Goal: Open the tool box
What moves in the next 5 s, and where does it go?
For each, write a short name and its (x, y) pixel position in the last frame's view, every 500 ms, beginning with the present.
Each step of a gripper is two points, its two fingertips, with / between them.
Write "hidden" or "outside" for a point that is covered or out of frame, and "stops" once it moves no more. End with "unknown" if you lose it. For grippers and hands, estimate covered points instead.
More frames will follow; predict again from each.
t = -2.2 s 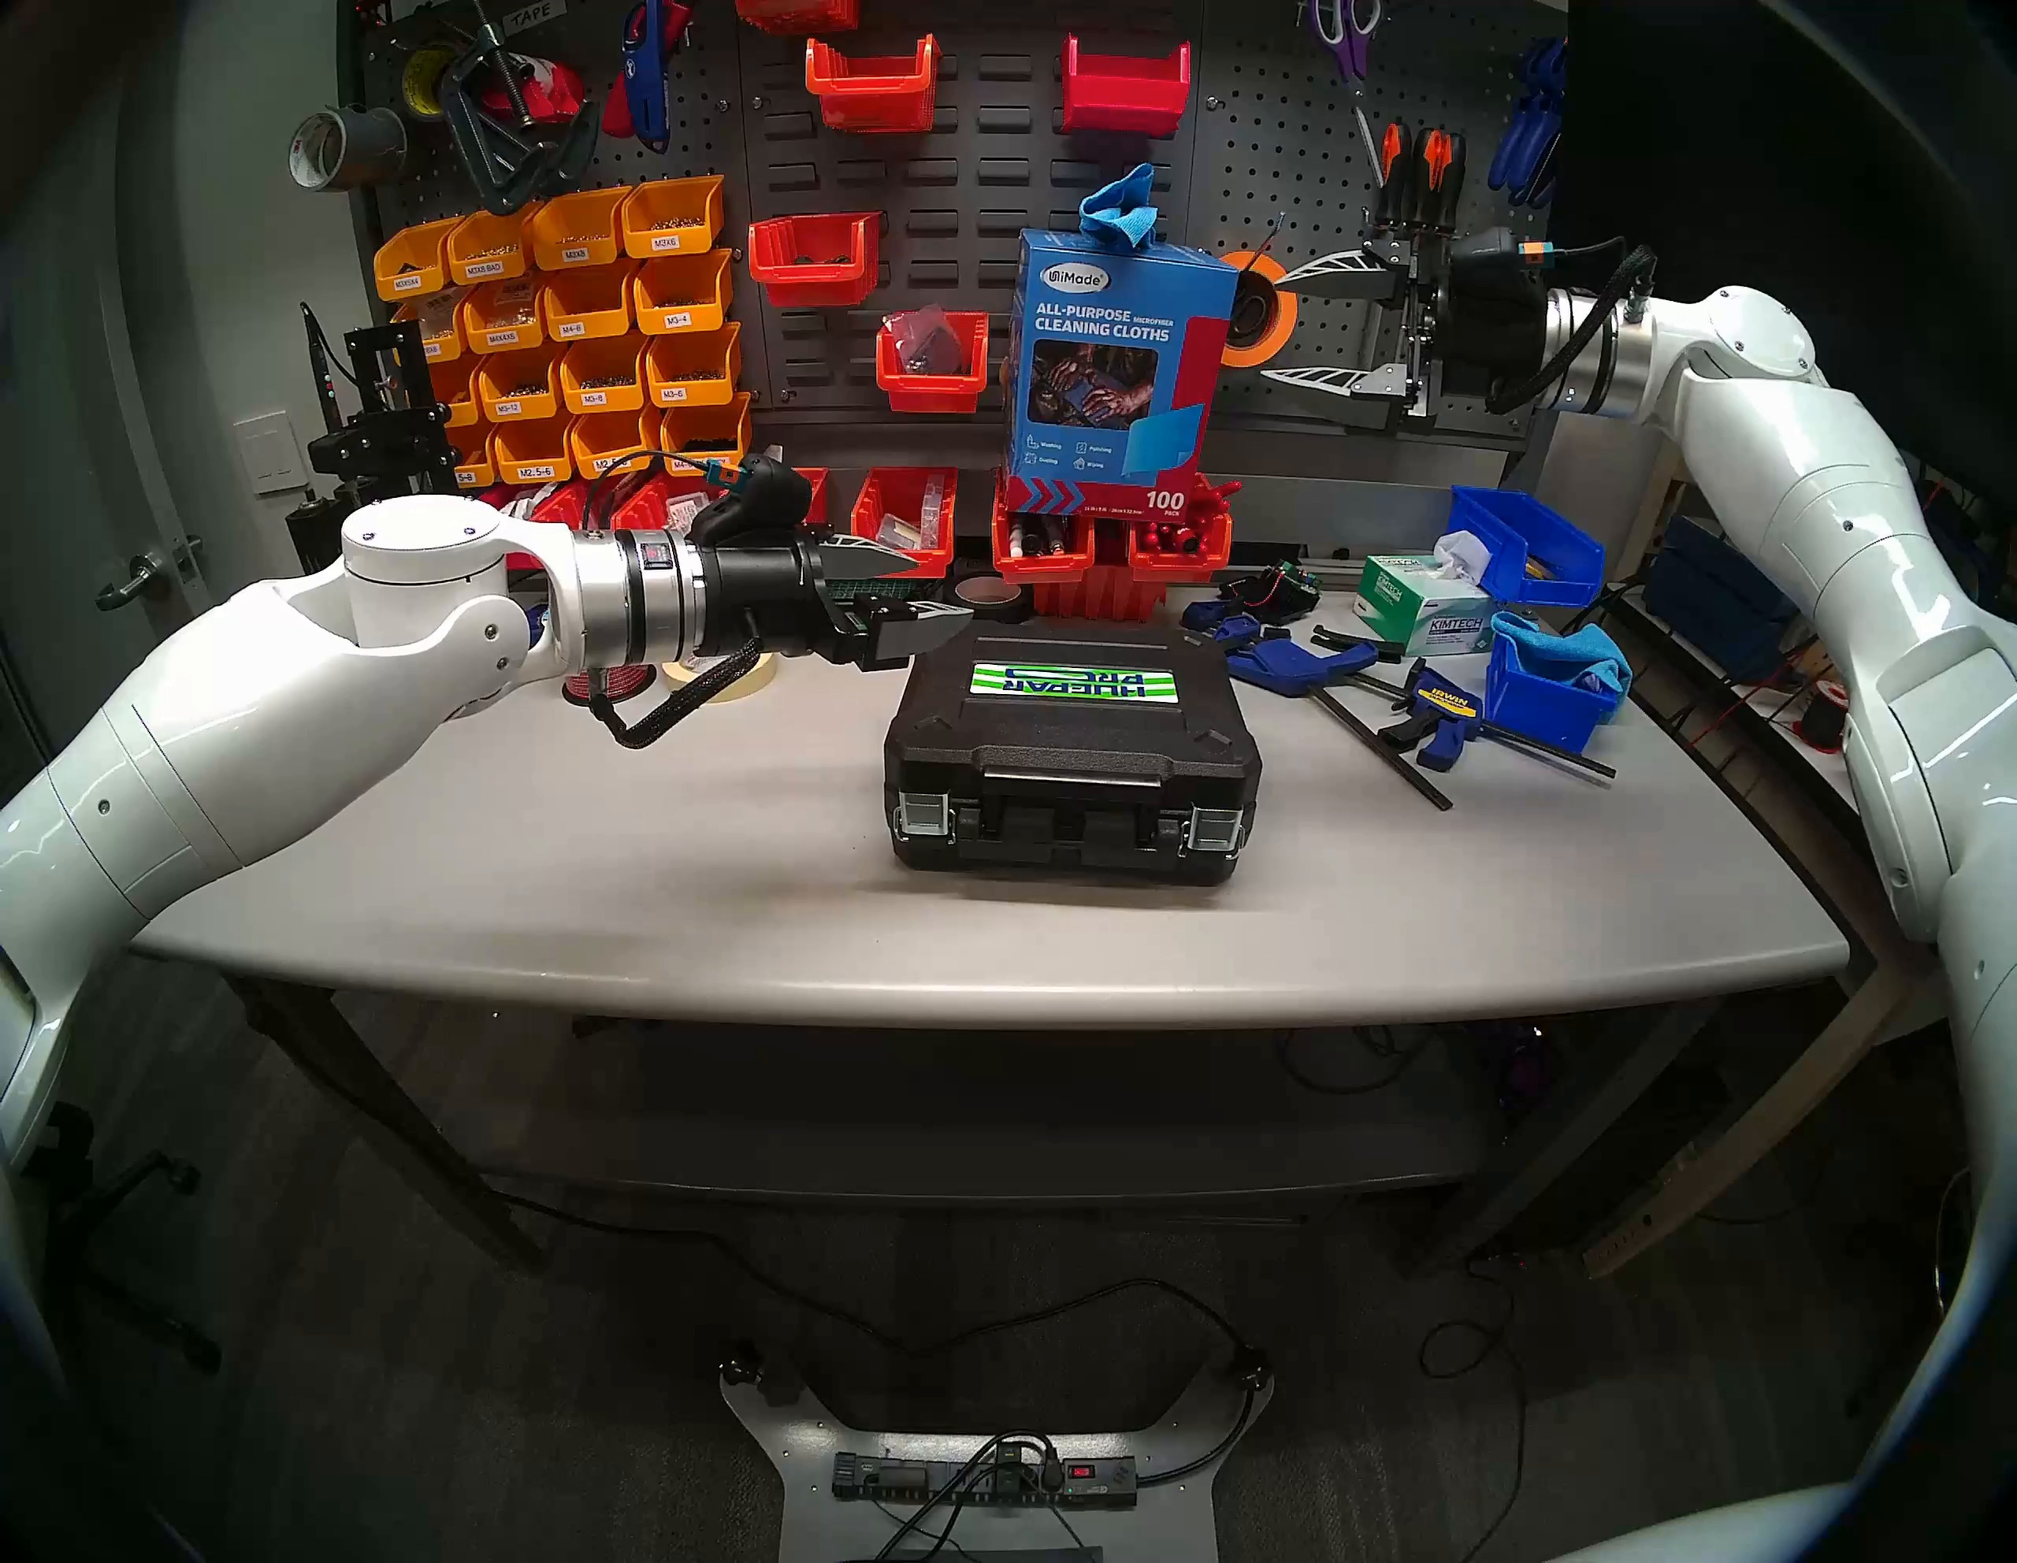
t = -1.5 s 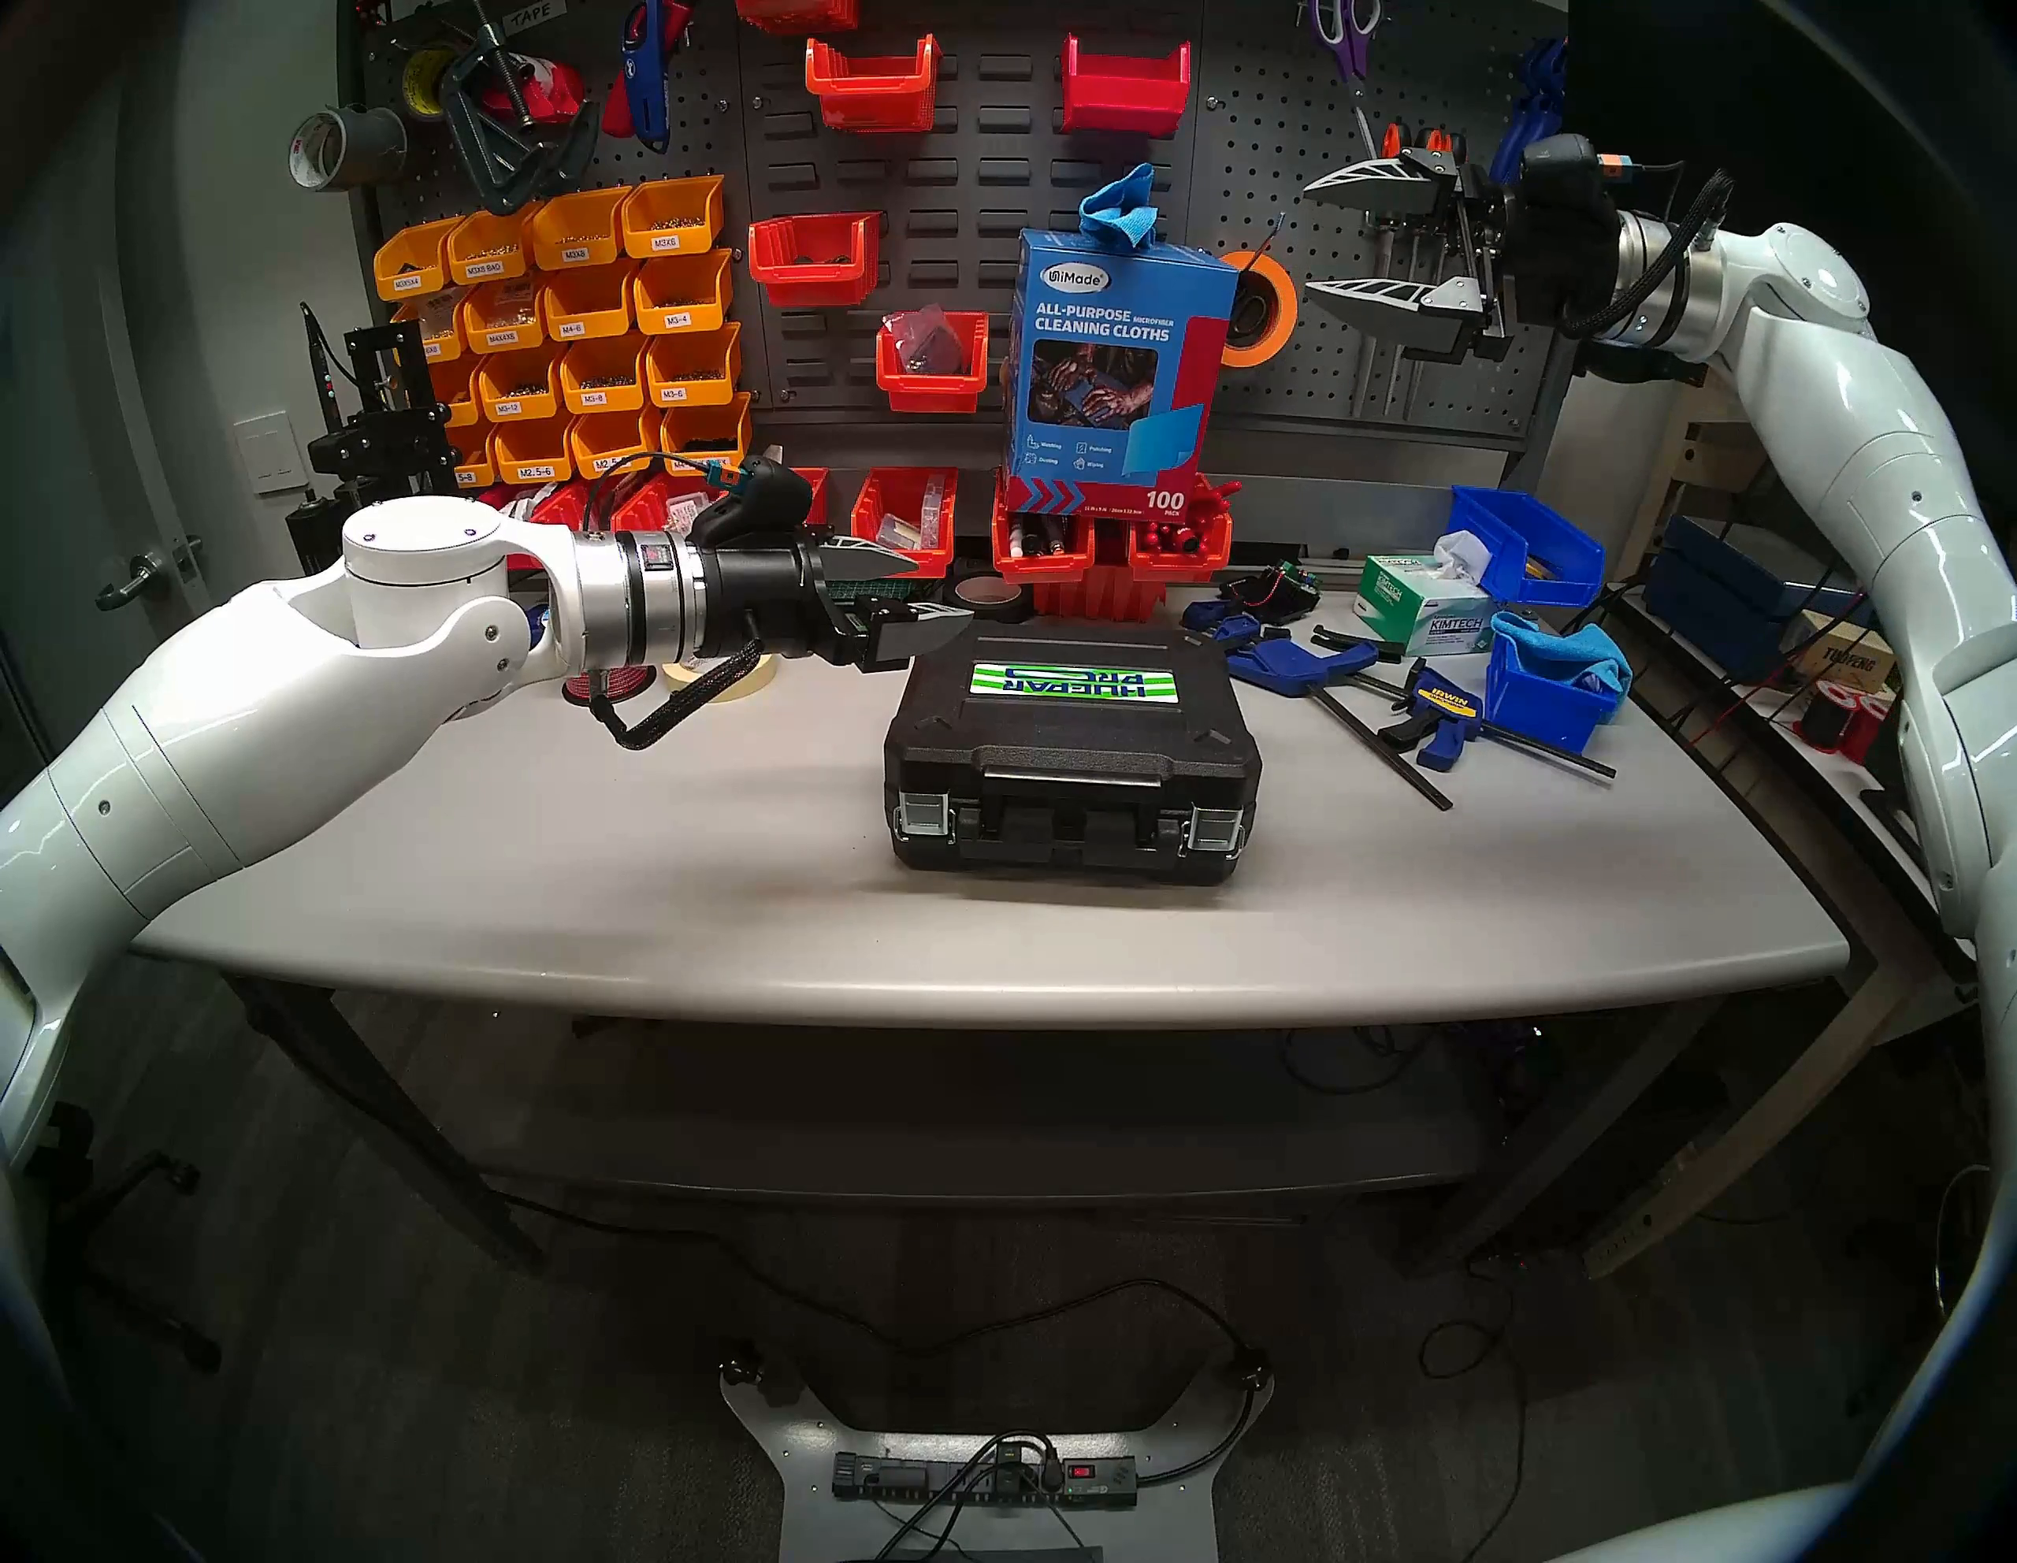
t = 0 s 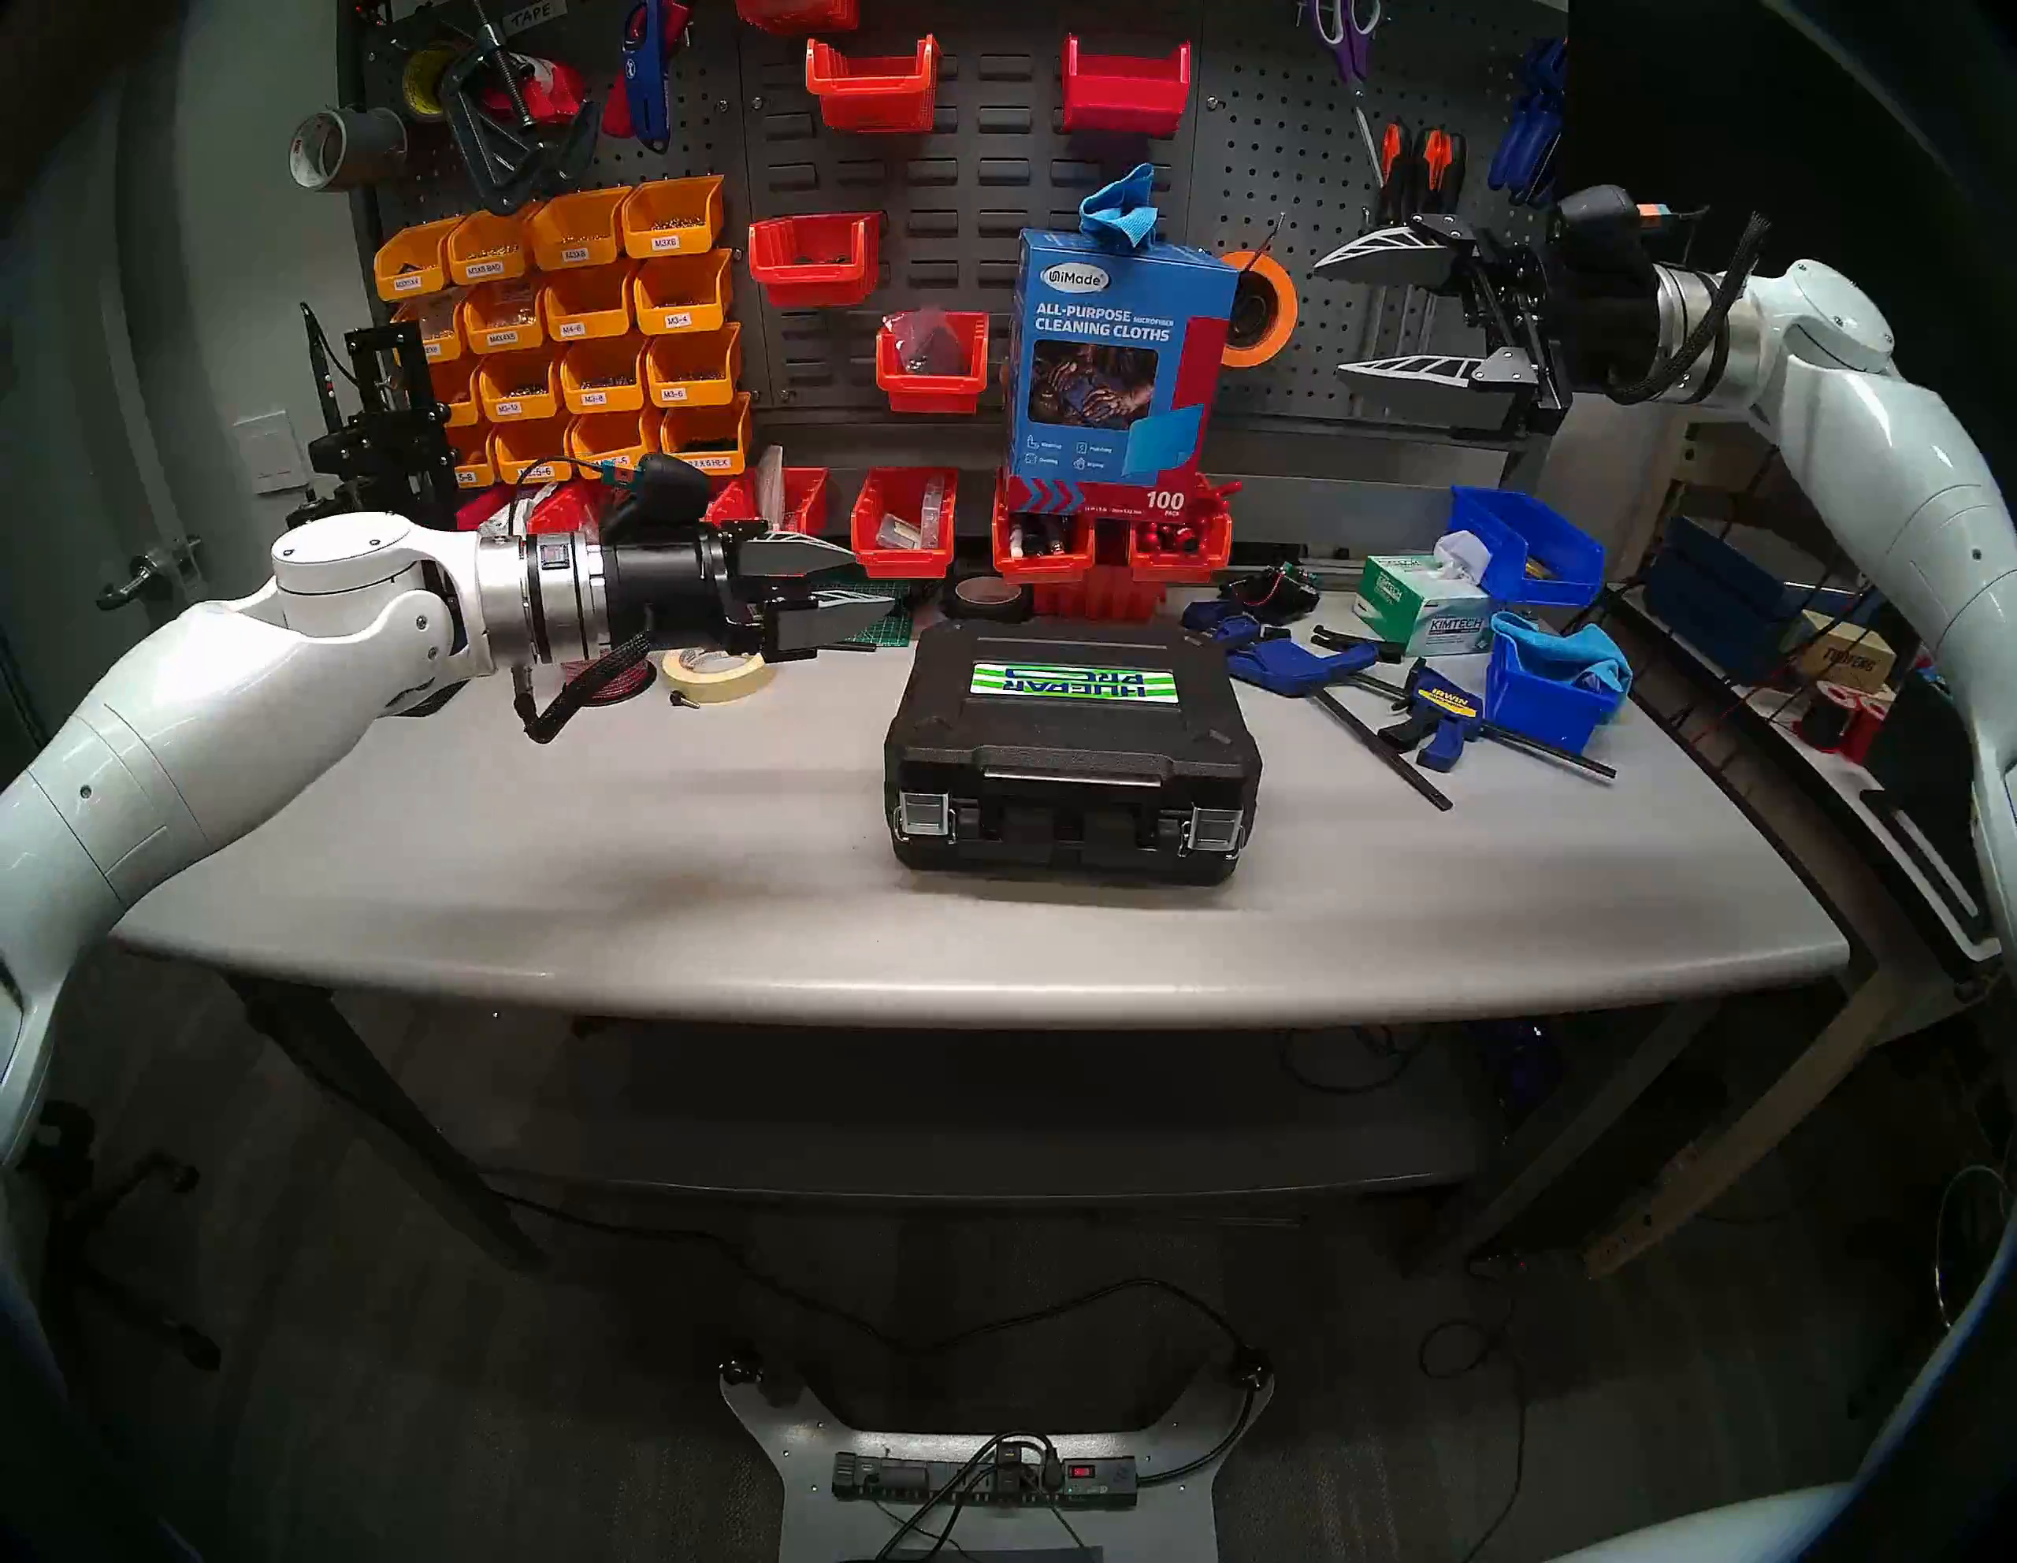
robot's left gripper: (801, 553)/(834, 599) (815, 568)/(840, 618) (879, 607)/(889, 671) (919, 633)/(922, 699) (937, 663)/(941, 728) (941, 654)/(948, 713) (944, 620)/(949, 676) (954, 608)/(967, 666) (963, 639)/(978, 692) stops

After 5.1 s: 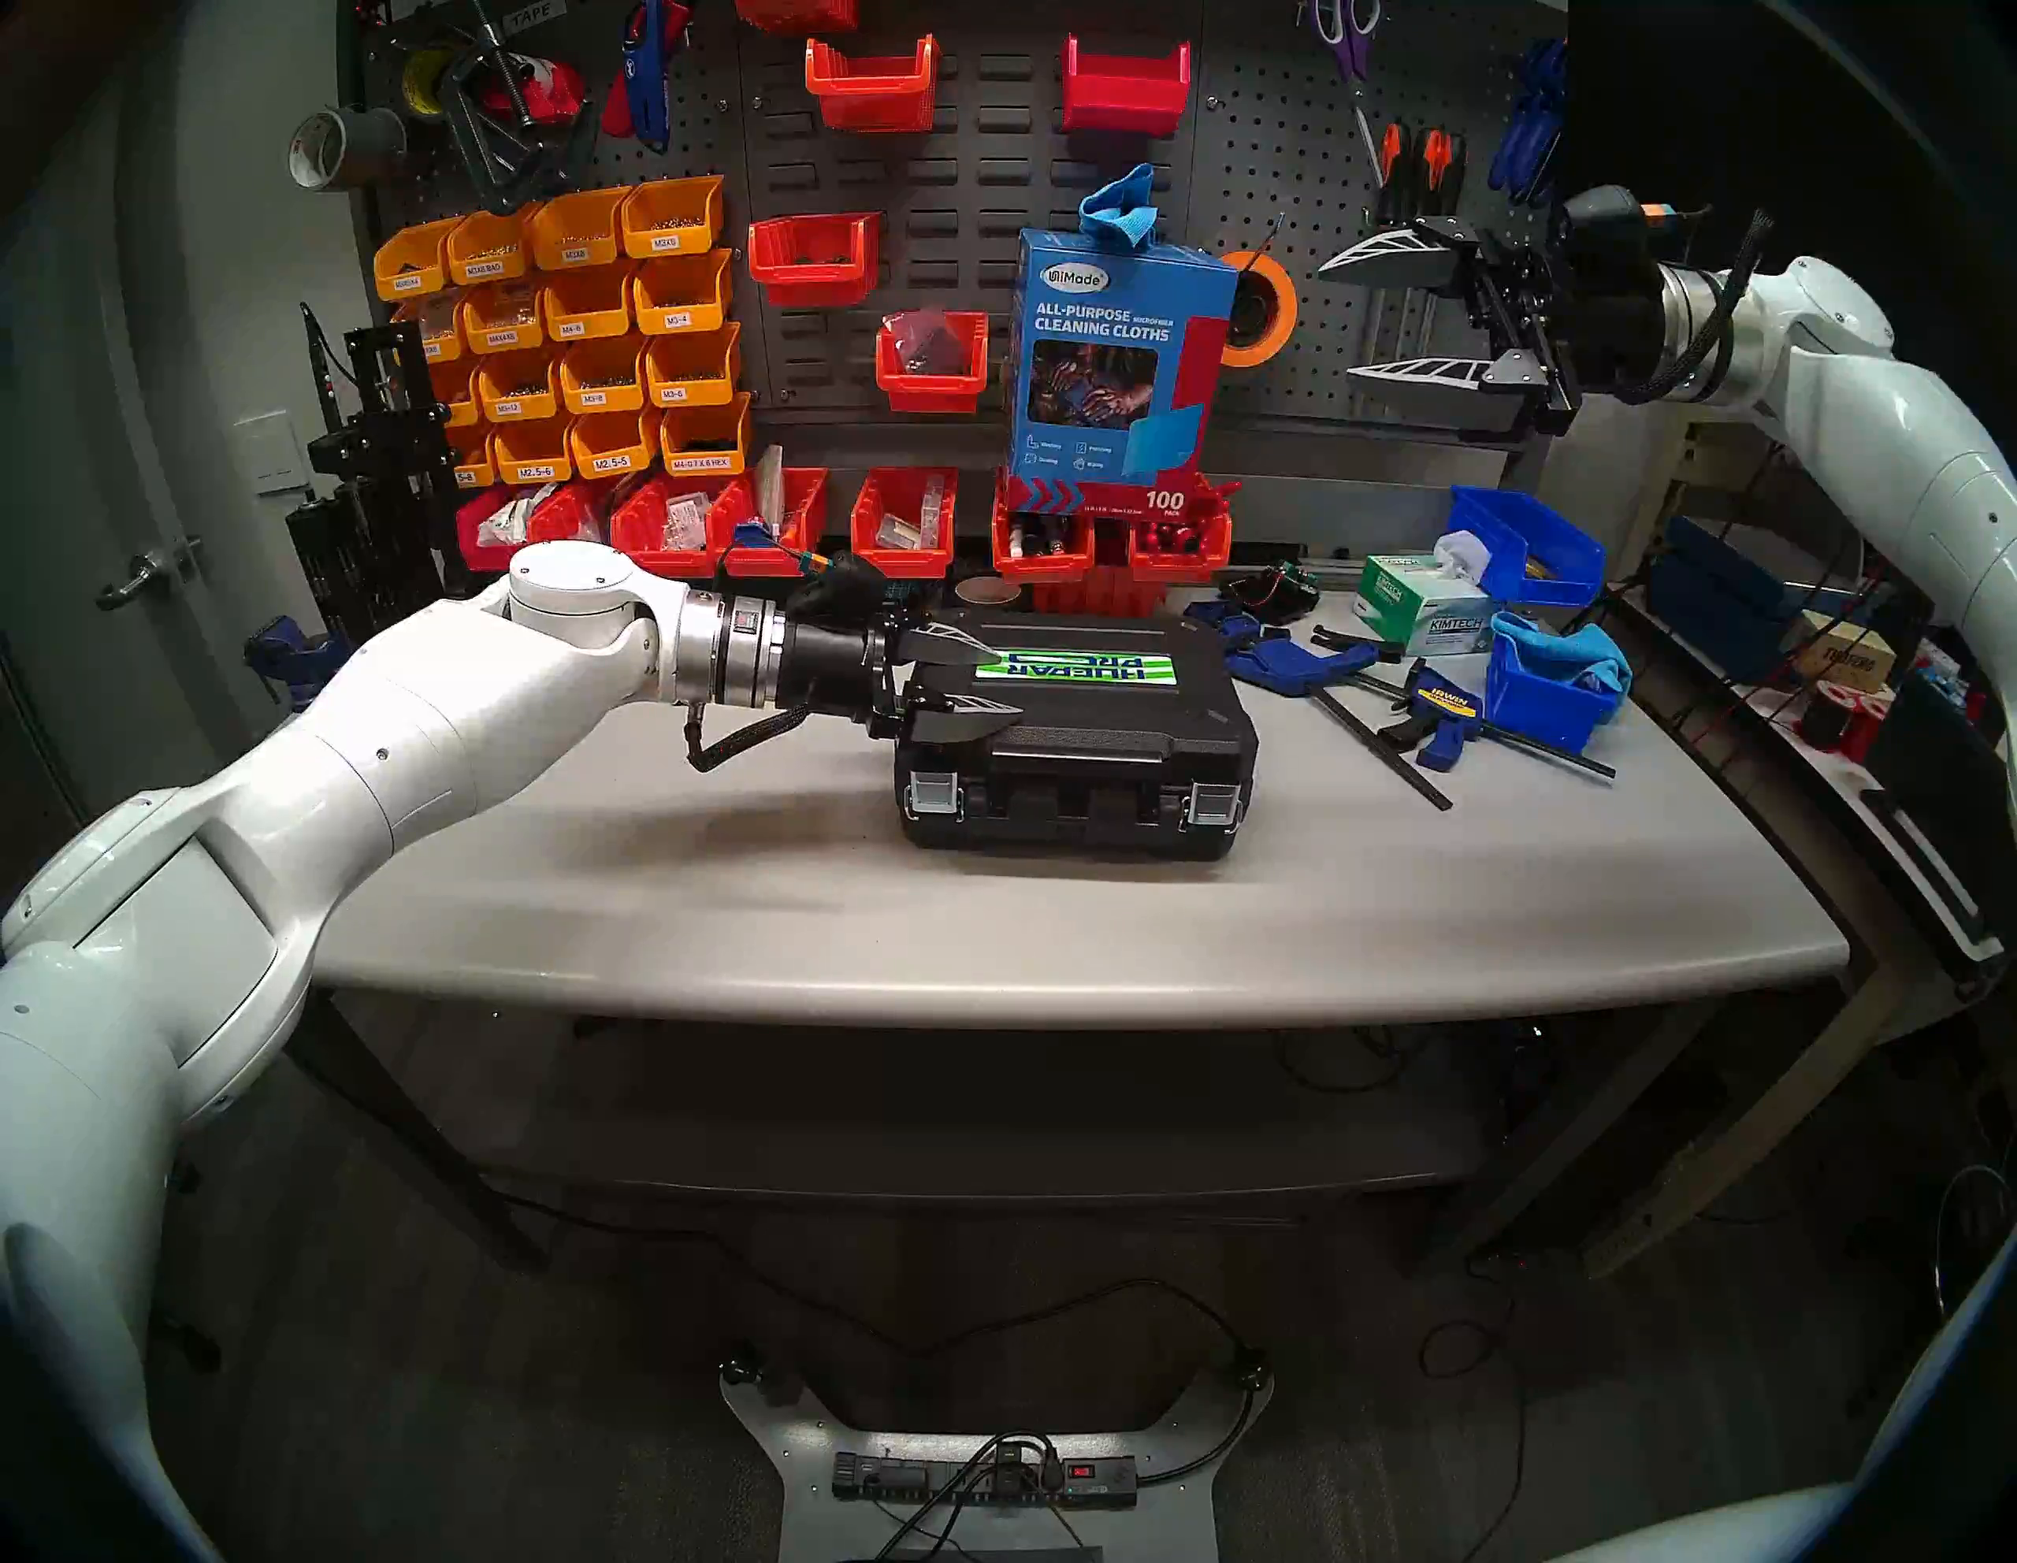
robot's right gripper: (1385, 274)/(1418, 369) (1385, 274)/(1419, 369) (1452, 251)/(1485, 348) (1518, 263)/(1566, 369) (1499, 386)/(1563, 504) (1499, 494)/(1573, 618) (1514, 523)/(1590, 652) (1475, 557)/(1559, 692) (1416, 706)/(1505, 826) (1356, 814)/(1458, 922) (1327, 843)/(1439, 945)

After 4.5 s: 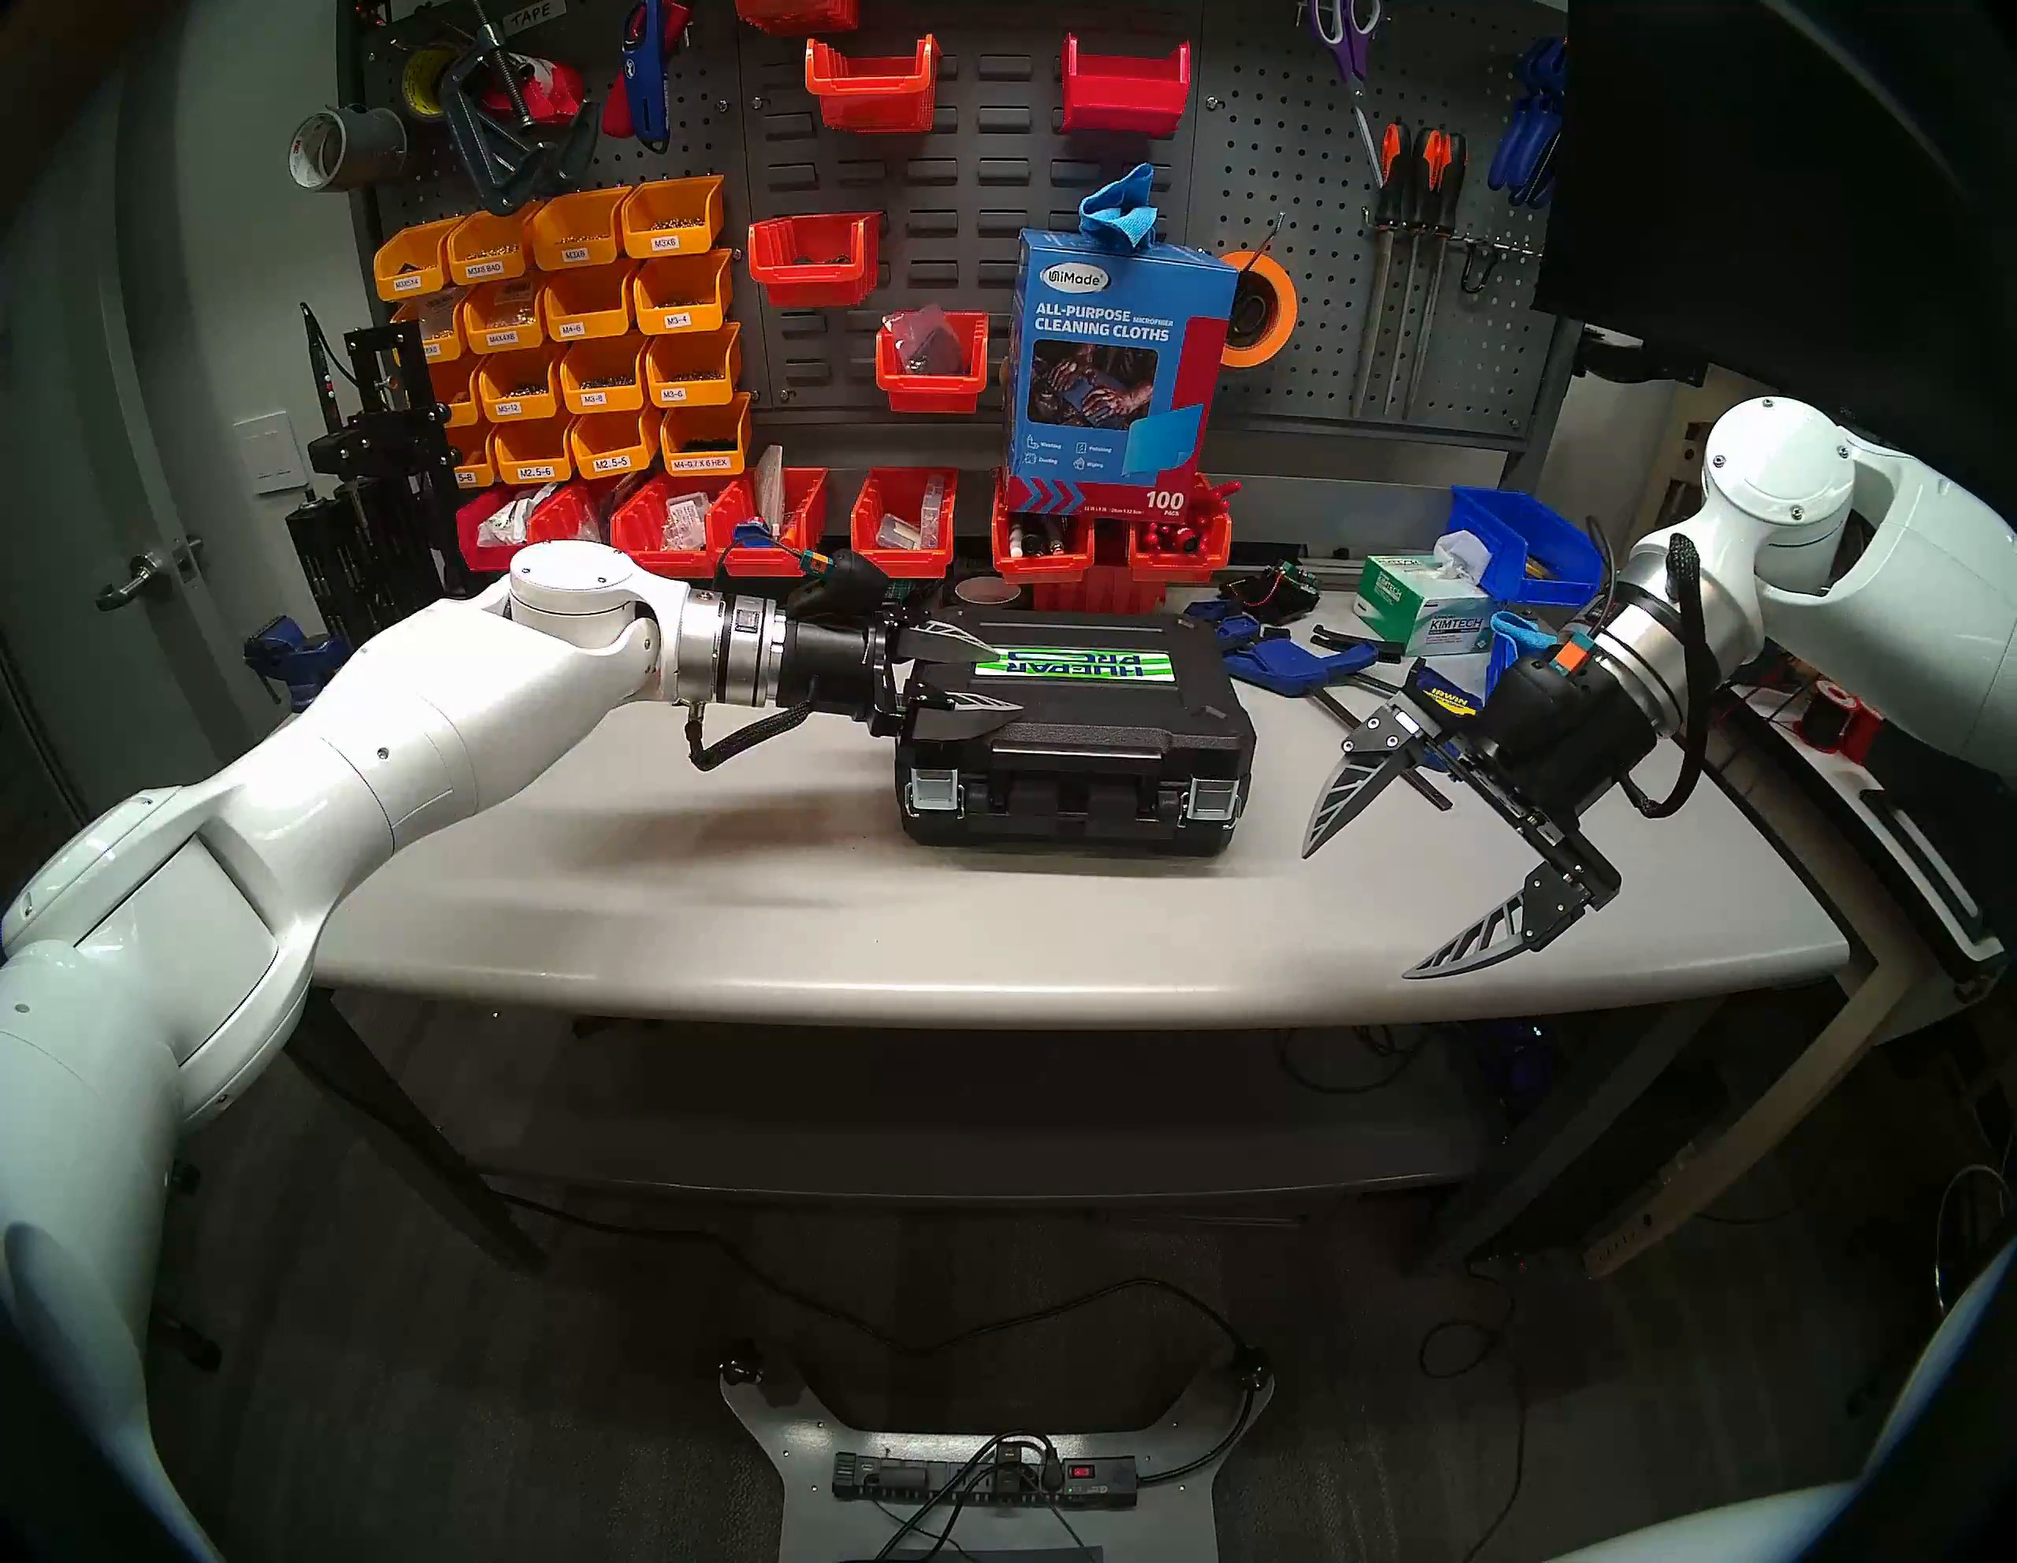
robot's right gripper: (1356, 814)/(1458, 922) (1327, 843)/(1439, 945) (1311, 795)/(1418, 889) (1273, 768)/(1378, 855) (1257, 758)/(1357, 844) (1240, 753)/(1326, 837) (1247, 749)/(1318, 832) (1261, 743)/(1321, 830) (1245, 728)/(1302, 820) (1251, 740)/(1308, 835) (1223, 741)/(1277, 835)

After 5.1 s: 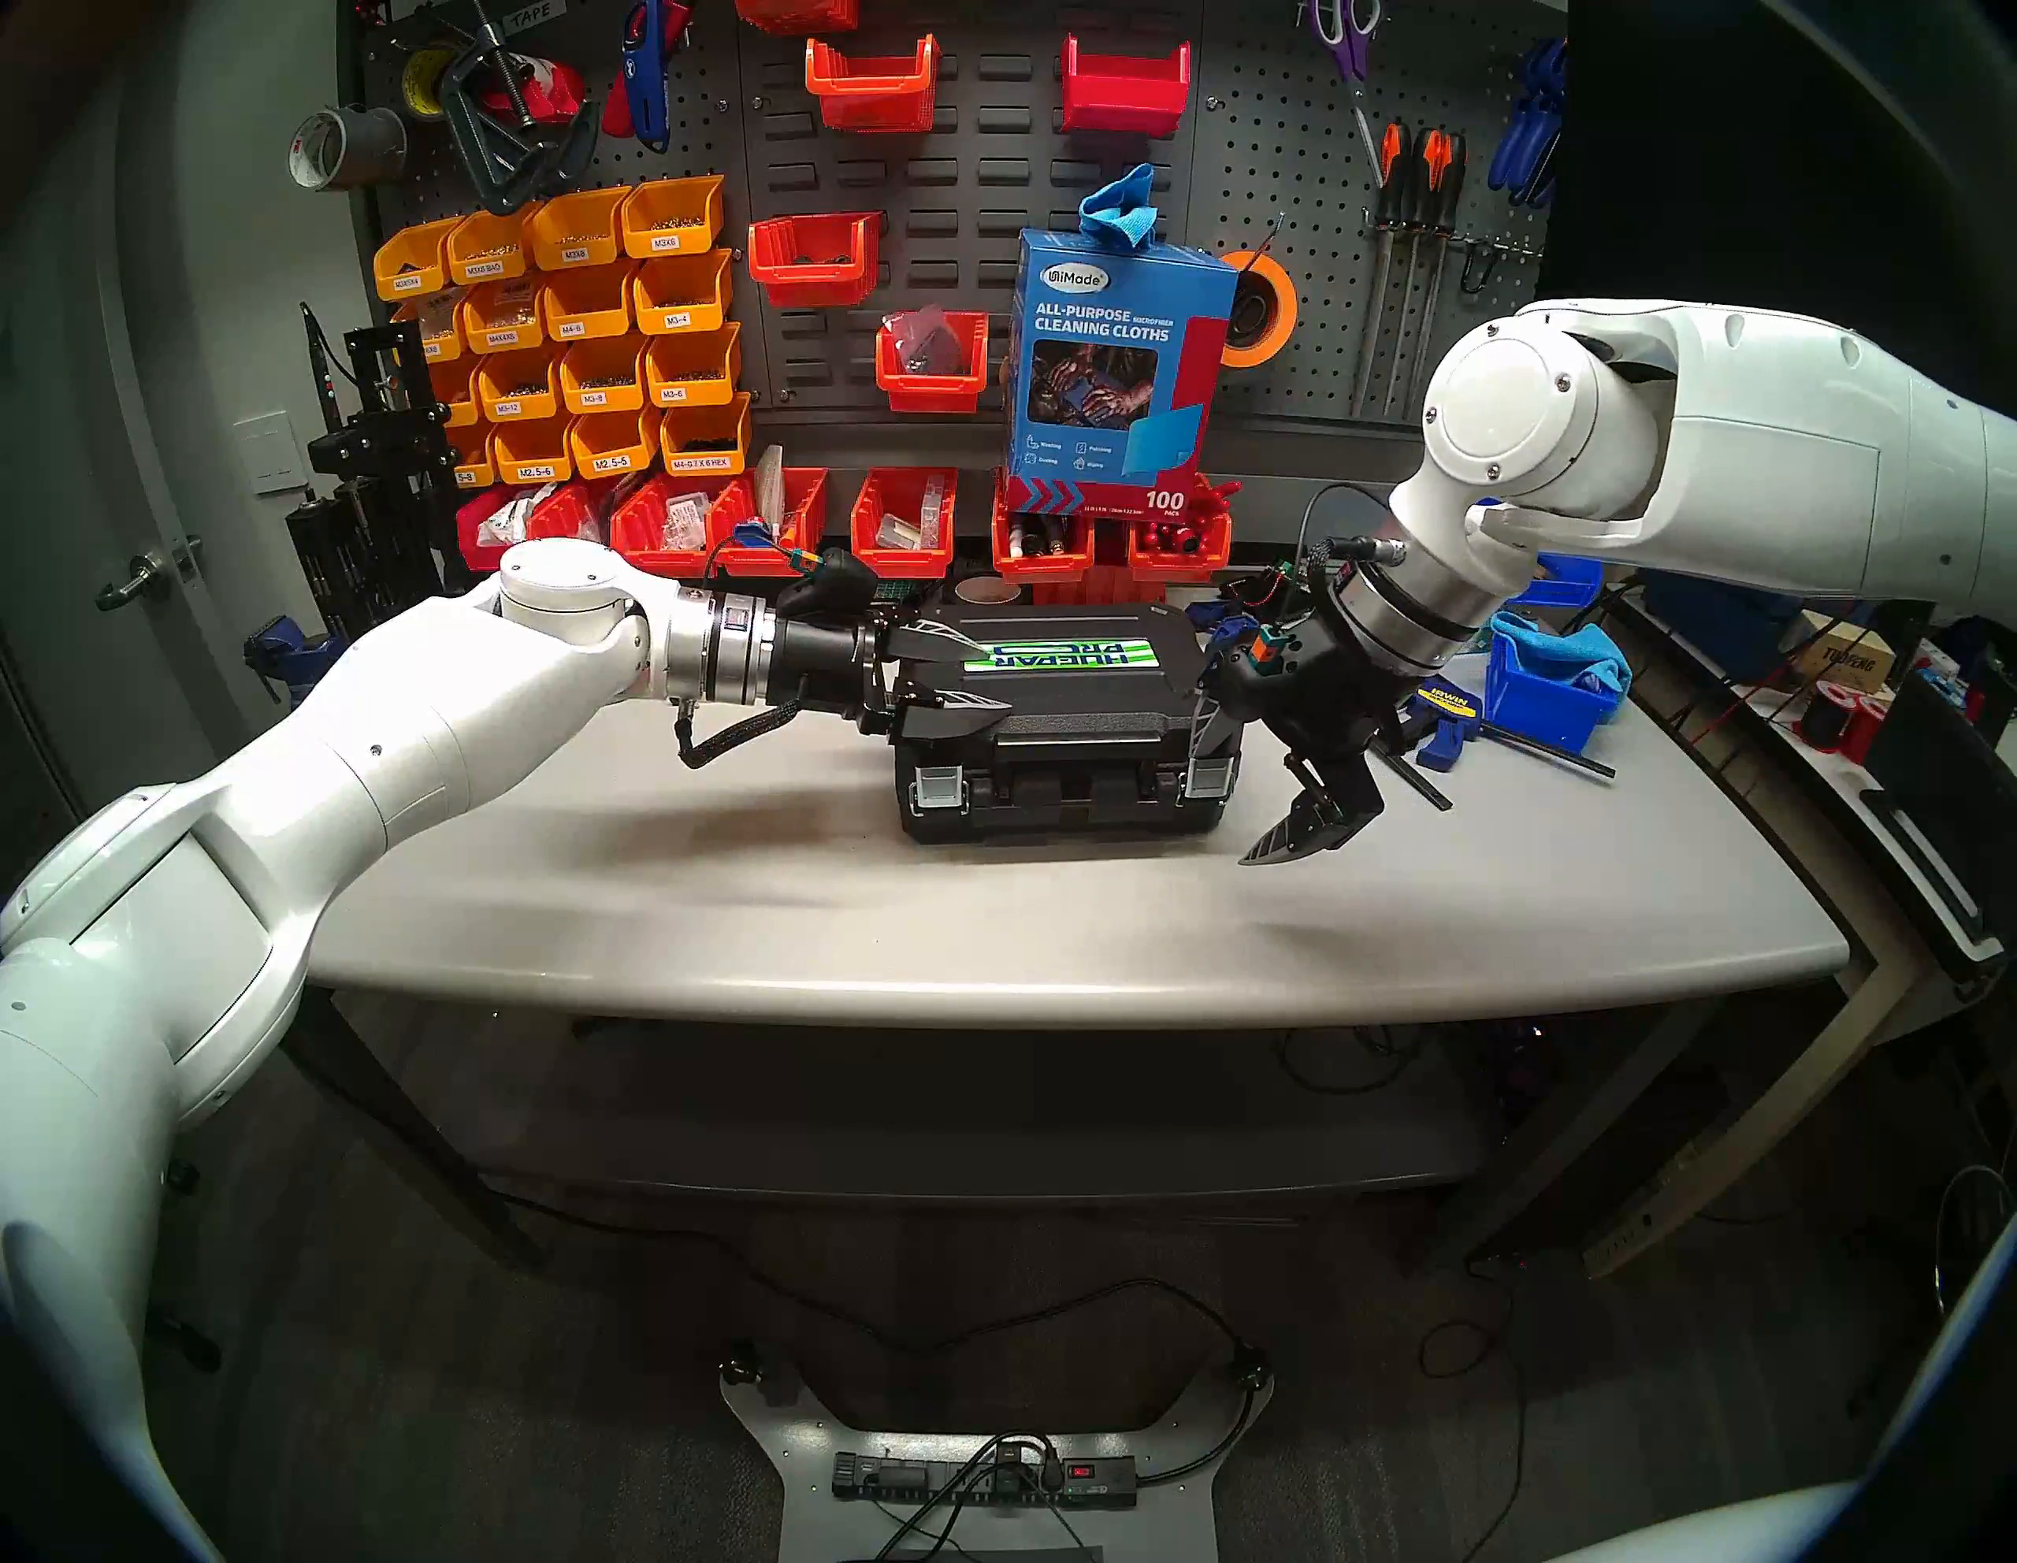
robot's right gripper: (1219, 740)/(1272, 833) (1219, 750)/(1264, 832) (1240, 786)/(1241, 789) (1238, 792)/(1239, 795) (1243, 831)/(1244, 834) (1242, 873)/(1243, 875) (1261, 928)/(1263, 931) (1332, 958)/(1334, 960) (1305, 777)/(1307, 779) (1266, 674)/(1267, 676) (1238, 681)/(1277, 764)

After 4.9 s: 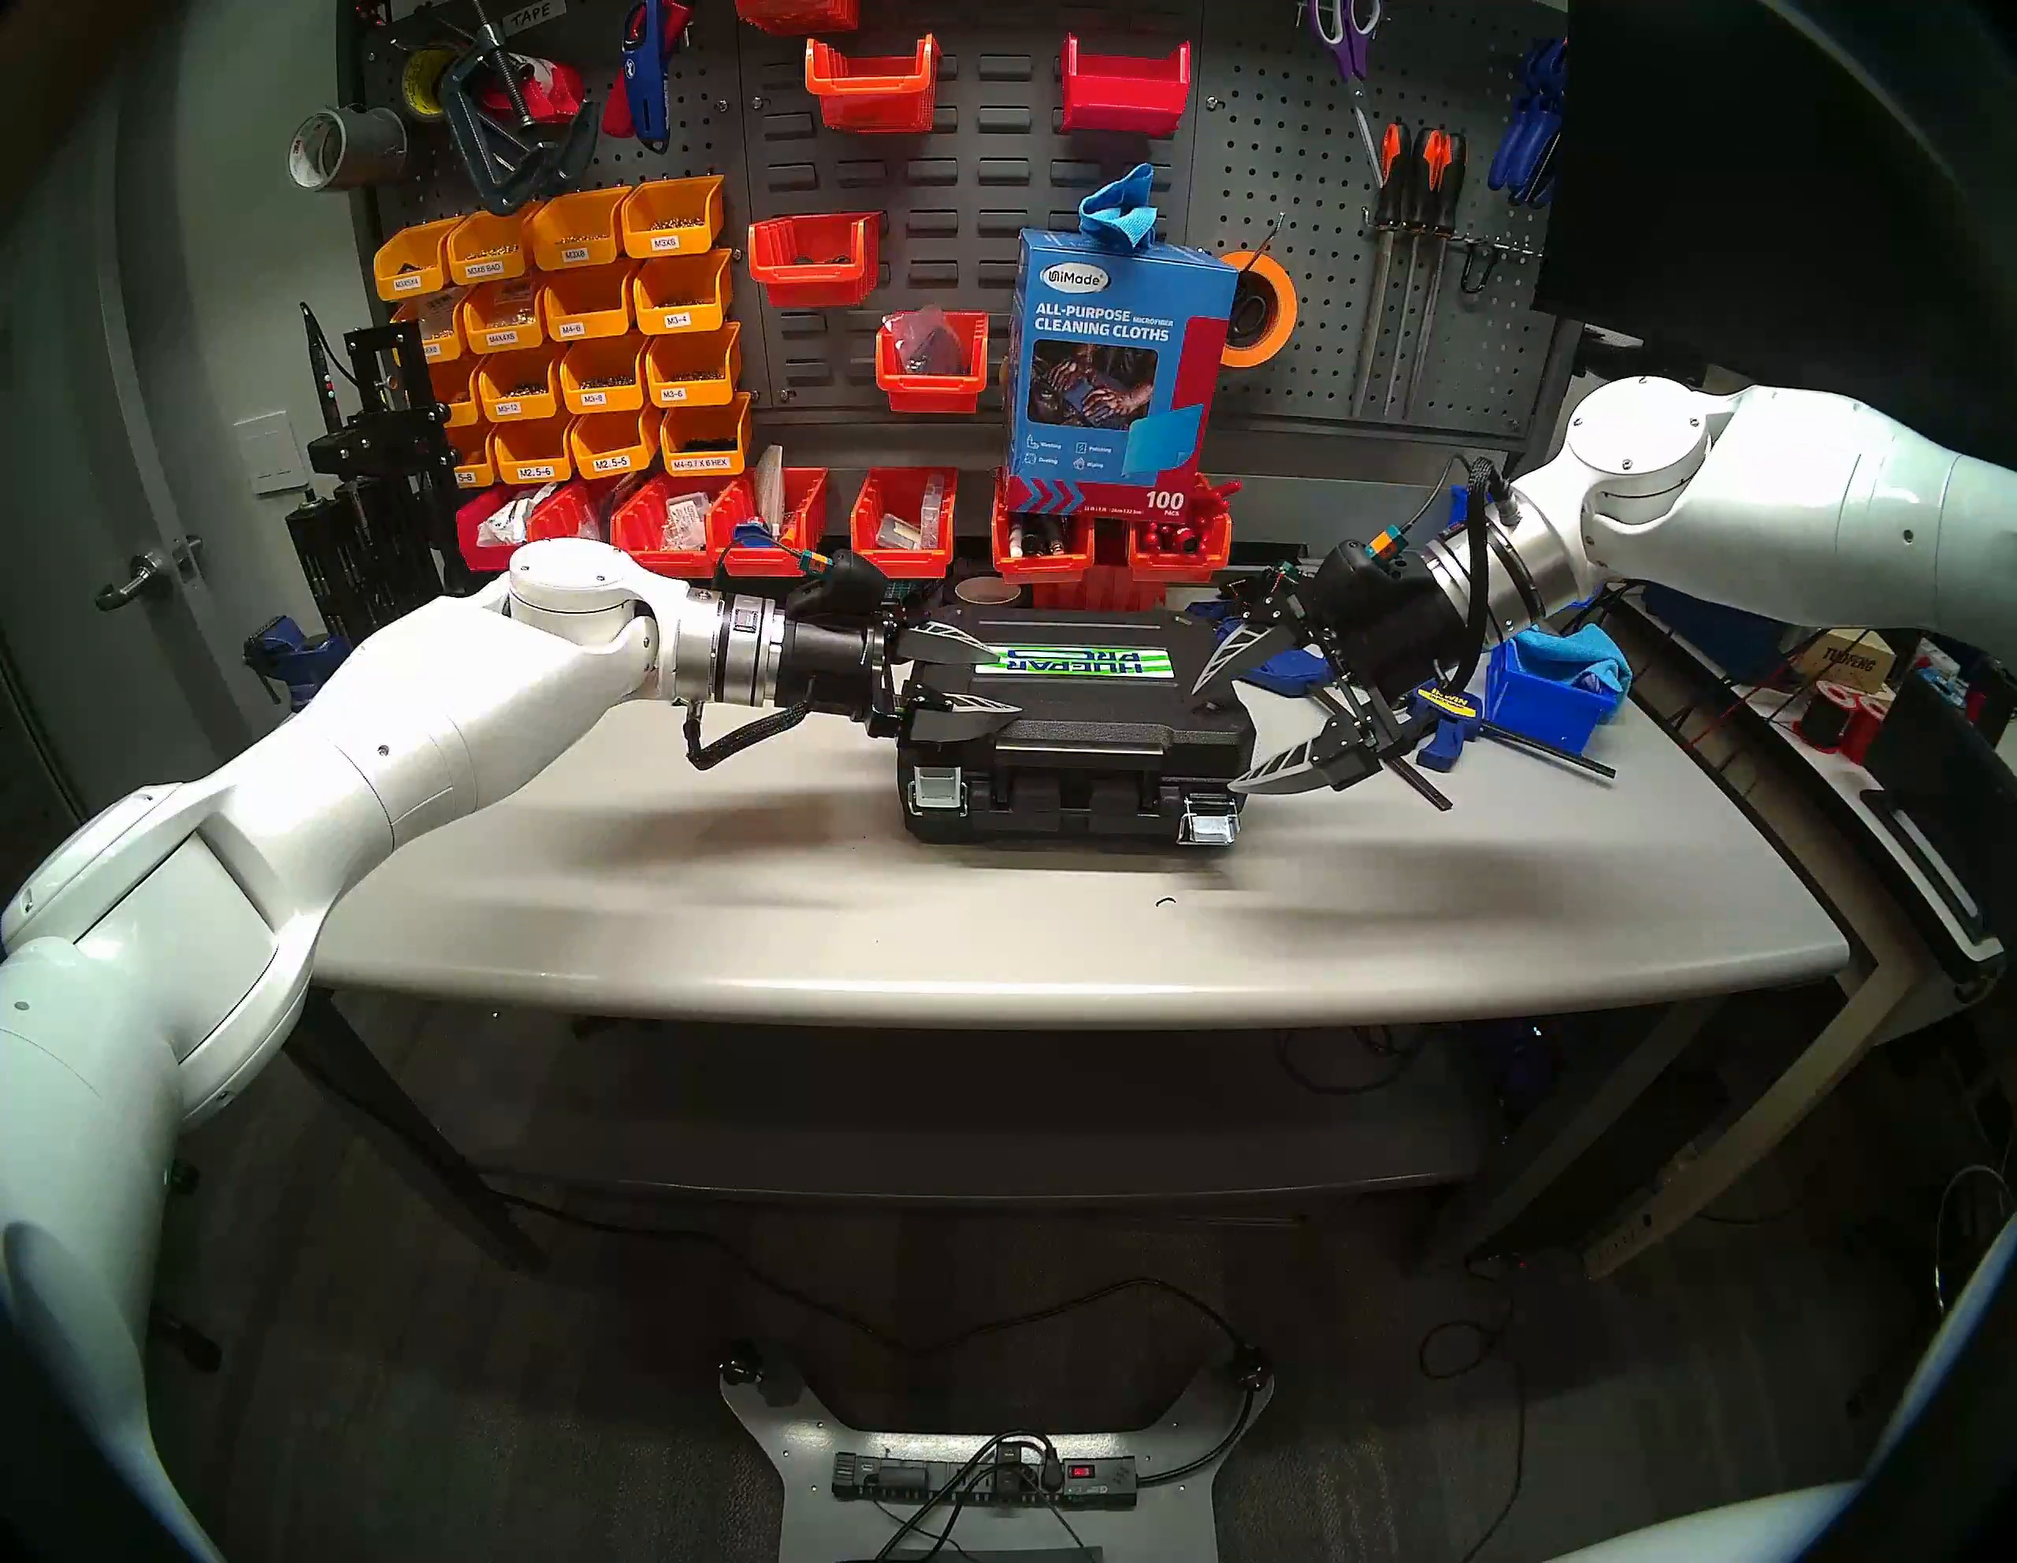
robot's left gripper: (954, 647)/(970, 703) (954, 647)/(970, 702) (954, 647)/(970, 702) (954, 647)/(970, 702) (949, 646)/(965, 701) (943, 645)/(960, 699) (948, 646)/(964, 700) (951, 646)/(967, 701) (951, 643)/(966, 698) (957, 575)/(975, 633) (953, 534)/(960, 601)
robot's right gripper: (1242, 673)/(1279, 755) (1228, 679)/(1265, 759) (1238, 615)/(1271, 691) (1237, 618)/(1264, 688) (1207, 633)/(1230, 699) (1195, 661)/(1217, 720) (1200, 671)/(1222, 727) stops

